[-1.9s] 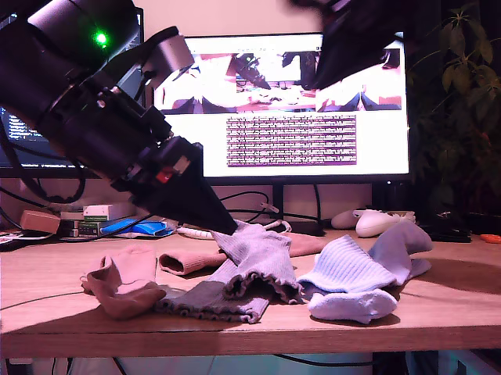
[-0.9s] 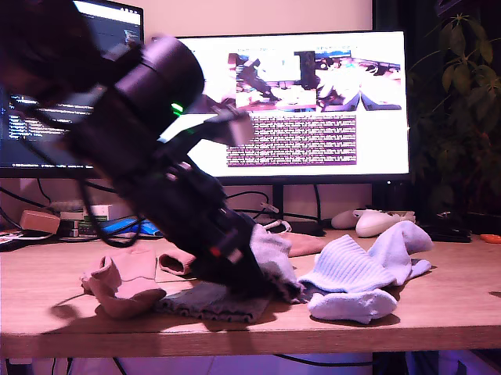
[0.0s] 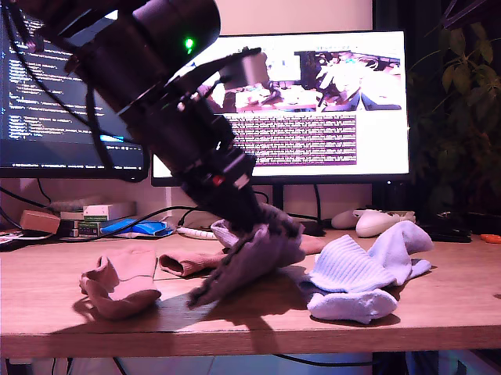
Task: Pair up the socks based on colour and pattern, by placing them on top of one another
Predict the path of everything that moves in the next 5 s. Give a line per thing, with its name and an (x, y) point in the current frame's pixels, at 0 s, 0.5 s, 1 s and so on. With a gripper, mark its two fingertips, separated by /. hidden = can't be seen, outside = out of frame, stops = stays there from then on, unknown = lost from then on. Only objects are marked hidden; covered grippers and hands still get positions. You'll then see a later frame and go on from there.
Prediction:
purple frilled sock: (261, 233) (258, 246) (259, 254) (260, 261) (261, 269) (259, 269) stops
purple frilled sock: (247, 264) (247, 291) (245, 291) stops
pink sock: (243, 253) (243, 253) (243, 253) (243, 253) (243, 253) (243, 253) (243, 253) (243, 253) (243, 253) (243, 253) (243, 235)
left gripper: (257, 232)/(264, 227) (270, 241)/(276, 236) (260, 259)/(267, 254) (251, 278)/(258, 271) (241, 296)/(249, 289) (215, 226)/(222, 220) (189, 156)/(195, 151) (167, 191)/(174, 187) (162, 240)/(181, 236) (164, 264)/(183, 260) (179, 209)/(186, 208)
right gripper: outside outside outside outside outside outside (397, 123)/(391, 115) (370, 135)/(363, 127) stops

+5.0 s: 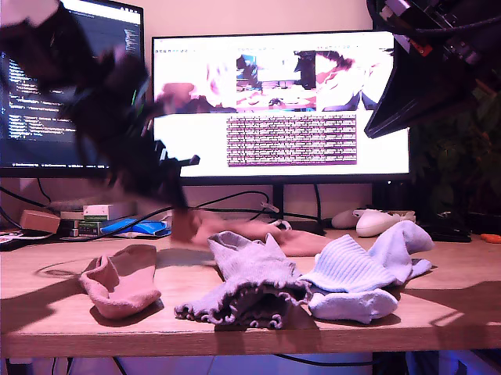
pink sock: (243, 235) (227, 223) (197, 207) (159, 187) (121, 170) (97, 156) (107, 151) (104, 204) (109, 233) (114, 239) (108, 246)
left gripper: (179, 209)/(186, 208) (179, 188)/(183, 186) (155, 153)/(160, 151) (120, 85)/(126, 83) (92, 30)/(99, 28) outside outside (105, 157)/(110, 155) (113, 167)/(118, 165) (124, 179)/(128, 177) (125, 182)/(131, 180)
right gripper: (370, 138)/(365, 130) (373, 142)/(367, 135) (373, 141)/(367, 134) (362, 134)/(356, 126) (353, 128)/(348, 120) (353, 128)/(348, 120) (352, 127)/(346, 119) (345, 123)/(340, 113) (342, 120)/(336, 111) stops

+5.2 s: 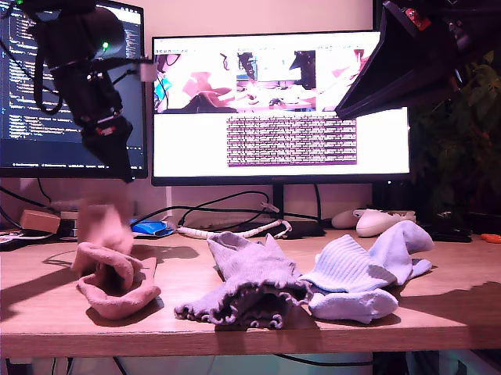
pink sock: (105, 248) (106, 259) (106, 260) (106, 260) (106, 260) (106, 260) (108, 261) (115, 260) (122, 258) (122, 262) (122, 265)
left gripper: (126, 183)/(132, 180) (113, 189)/(120, 186) (117, 112)/(122, 109) (71, 154)/(77, 148) (66, 242)/(79, 219) (73, 268)/(89, 239) (99, 260)/(108, 249) (113, 251)/(120, 245) (122, 245)/(130, 237) (122, 214)/(130, 208) (128, 152)/(135, 148)
right gripper: (341, 120)/(335, 110) (341, 120)/(335, 110) (362, 112)/(357, 106) (359, 107)/(354, 100) (359, 107)/(354, 100) (359, 107)/(354, 100) (359, 107)/(354, 100) (360, 107)/(354, 100) (360, 108)/(355, 101) (362, 111)/(357, 104) (365, 109)/(360, 102)

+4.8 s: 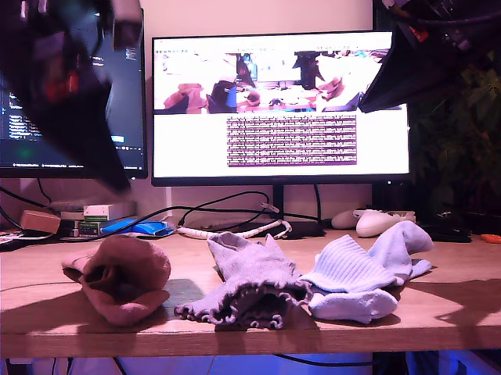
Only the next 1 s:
left gripper: (121, 195)/(130, 191) (95, 98)/(101, 93) (51, 76)/(57, 70)

